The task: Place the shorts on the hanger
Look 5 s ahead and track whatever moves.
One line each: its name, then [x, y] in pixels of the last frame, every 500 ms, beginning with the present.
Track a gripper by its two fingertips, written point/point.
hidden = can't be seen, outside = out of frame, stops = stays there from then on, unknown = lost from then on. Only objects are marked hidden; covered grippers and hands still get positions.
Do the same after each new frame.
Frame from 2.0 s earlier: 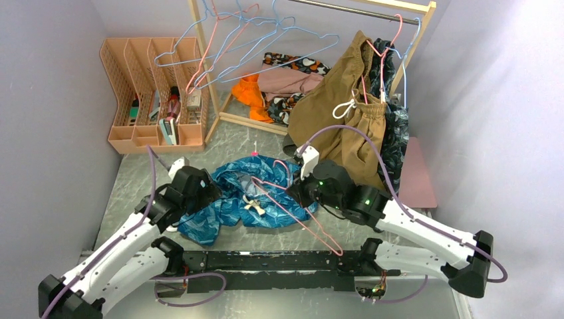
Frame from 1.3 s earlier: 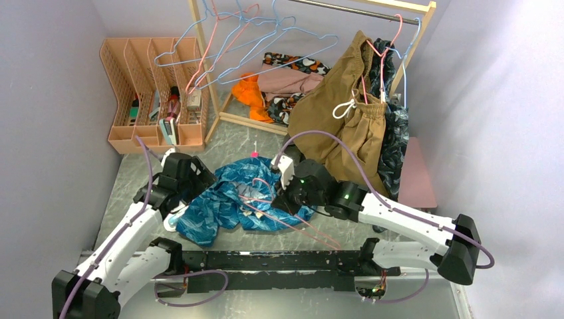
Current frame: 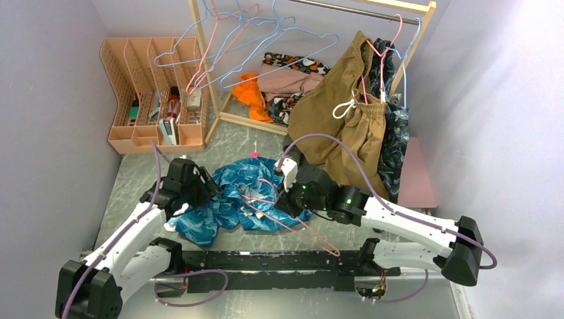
pink wire hanger: [285, 218] [286, 219] [286, 219] [287, 219] [279, 214] [270, 209] [263, 205] stops
robot's left gripper: [208, 200]/[221, 191] [211, 197]/[224, 190] [216, 197]/[229, 190] [222, 192]/[222, 192] [210, 171]/[210, 171] [212, 168]/[212, 168] [221, 167]/[226, 167] [210, 167]/[227, 166] [199, 183]/[216, 180] [193, 190]/[210, 185] [194, 186]/[212, 179]
robot's right gripper: [275, 205]/[276, 205] [275, 206]/[275, 206] [276, 206]/[276, 206] [277, 206]/[277, 206] [280, 193]/[280, 193] [265, 183]/[265, 183] [252, 196]/[252, 196] stops

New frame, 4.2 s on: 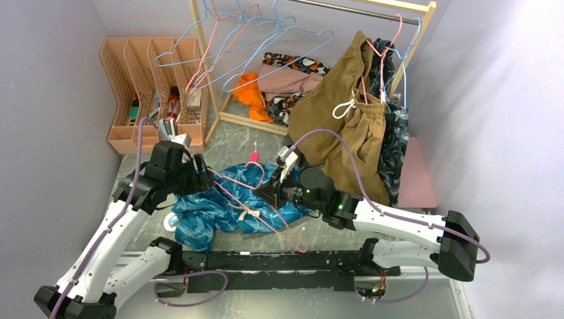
blue patterned shorts: [231, 204] [231, 204] [231, 203] [231, 202] [231, 200] [233, 196] [233, 198] [233, 198] [233, 198] [222, 192] [217, 189]
pink wire hanger: [258, 203] [257, 204] [263, 203] [271, 202] [279, 199] [280, 195] [268, 197] [263, 194] [263, 194] [251, 190] [248, 187]
robot's left gripper: [197, 186]/[214, 183] [192, 190]/[209, 184] [196, 189]/[211, 183] [201, 180]/[202, 179] [195, 170]/[196, 170] [205, 162]/[206, 162] [211, 160]/[211, 160] [204, 163]/[205, 163] [207, 166]/[207, 166] [221, 151]/[221, 151] [227, 126]/[227, 126]
robot's right gripper: [254, 190]/[254, 190] [251, 192]/[252, 191] [251, 192]/[251, 192] [251, 193]/[251, 193] [273, 178]/[273, 178] [270, 194]/[270, 194] [257, 182]/[257, 182] [259, 179]/[259, 179] [255, 180]/[255, 179] [230, 184]/[230, 184] [229, 165]/[229, 164]

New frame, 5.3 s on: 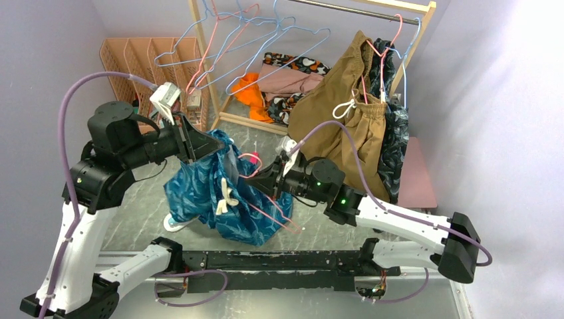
blue patterned shorts: [227, 192] [227, 201] [227, 201] [227, 197] [227, 193] [226, 196] [223, 193] [231, 180] [242, 176] stops
pink wire hanger: [256, 191] [280, 201] [277, 193] [272, 194] [259, 184] [248, 186] [244, 189] [256, 181] [270, 179] [279, 182] [284, 184]
robot's left gripper: [224, 143]/[224, 144] [212, 155]/[212, 155] [206, 156]/[206, 156] [208, 155]/[208, 155] [221, 154]/[222, 154] [232, 156]/[232, 156] [231, 145]/[241, 147] [208, 131]/[228, 137] [177, 149]/[202, 160] [192, 143]/[212, 158] [202, 144]/[212, 151]
robot's right gripper: [245, 179]/[245, 179] [273, 189]/[273, 188] [281, 184]/[282, 183] [266, 180]/[266, 180] [248, 170]/[248, 169] [233, 171]/[233, 171] [234, 176]/[235, 176] [252, 167]/[252, 167] [278, 160]/[278, 160] [285, 165]/[285, 165] [287, 167]/[287, 167]

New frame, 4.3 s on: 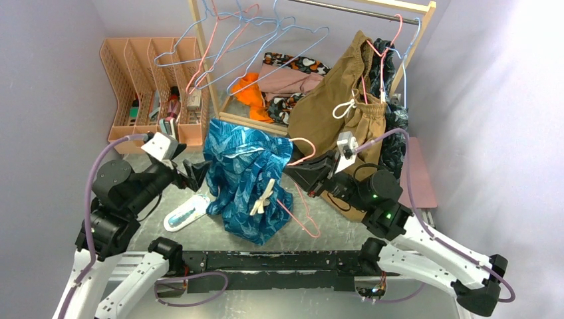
blue patterned shorts: [248, 178] [246, 177] [244, 177] [240, 178] [243, 189] [245, 192] [244, 198] [242, 205] [242, 213] [243, 221] [241, 222]
pink wire hanger: [278, 182] [282, 183] [287, 185] [292, 187] [288, 188] [282, 183] [277, 187] [270, 195] [272, 204] [277, 213] [271, 210]
robot's left gripper: [188, 144]/[212, 160] [199, 143]/[215, 154] [207, 145]/[208, 146] [188, 121]/[189, 121] [192, 125]/[209, 135] [168, 125]/[197, 142] [216, 143]/[230, 160] [214, 150]/[227, 183] [239, 172]/[239, 202] [244, 186]/[241, 210] [246, 193]/[244, 213]
robot's right gripper: [282, 165]/[283, 165] [286, 166]/[286, 166] [288, 169]/[288, 168] [296, 171]/[296, 171] [287, 173]/[287, 173] [283, 162]/[283, 162] [266, 160]/[266, 160] [262, 175]/[262, 175] [270, 197]/[270, 197] [268, 200]/[268, 200] [263, 198]/[263, 198]

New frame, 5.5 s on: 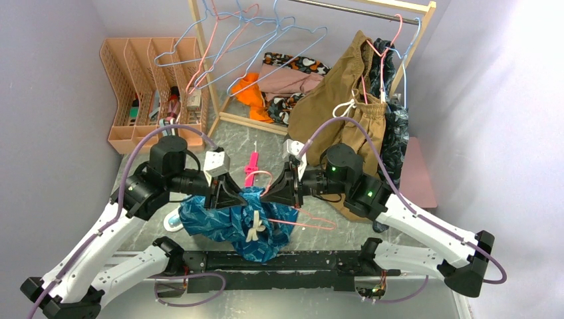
blue patterned shorts: [240, 222] [240, 222] [240, 222] [240, 222] [241, 222] [241, 221] [242, 220] [243, 219] [243, 217] [242, 216] [234, 210]
pink wire hanger: [269, 209] [268, 206] [267, 203] [267, 200] [267, 198] [266, 196] [267, 193] [270, 192] [261, 189] [249, 183] [237, 173]
robot's left gripper: [248, 198]/[248, 203] [253, 195]/[252, 201] [255, 200]/[255, 201] [254, 198]/[254, 199] [253, 196]/[253, 197] [252, 195]/[253, 196] [254, 190]/[255, 192] [260, 188]/[260, 192] [263, 190]/[263, 193] [258, 186]/[258, 187] [231, 170]/[231, 171]
robot's right gripper: [260, 197]/[260, 197] [257, 194]/[258, 193] [258, 194]/[258, 193] [261, 191]/[261, 191] [261, 189]/[263, 177] [252, 176]/[252, 175] [252, 170]/[252, 170] [252, 172]/[252, 172] [252, 172]/[252, 172] [252, 175]/[253, 168] [271, 164]/[278, 150]

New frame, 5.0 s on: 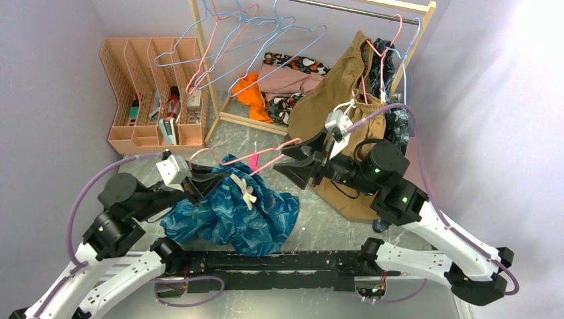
blue patterned shorts: [233, 209] [209, 202] [209, 202] [210, 202] [218, 210] [222, 215] [225, 217] [229, 215] [237, 210] [242, 206] [241, 205]
pink wire hanger: [236, 172] [199, 154] [199, 154] [199, 154] [219, 171] [228, 183] [230, 190] [235, 189] [237, 187] [238, 185] [241, 182]
robot's left gripper: [227, 168]/[228, 169] [189, 155]/[190, 156] [190, 155]/[191, 156] [189, 155]/[190, 156] [203, 168]/[204, 170] [212, 184]/[213, 186] [216, 194]/[216, 195] [221, 191]/[222, 192] [238, 194]/[239, 195] [244, 178]/[245, 179] [249, 186]/[249, 187]
robot's right gripper: [274, 164]/[281, 150] [277, 176]/[287, 171] [249, 181]/[257, 177] [249, 183]/[250, 183] [268, 161]/[268, 161] [295, 162]/[295, 162] [302, 160]/[302, 160] [304, 157]/[304, 157] [296, 147]/[296, 147] [275, 105]/[275, 105] [259, 146]/[259, 146]

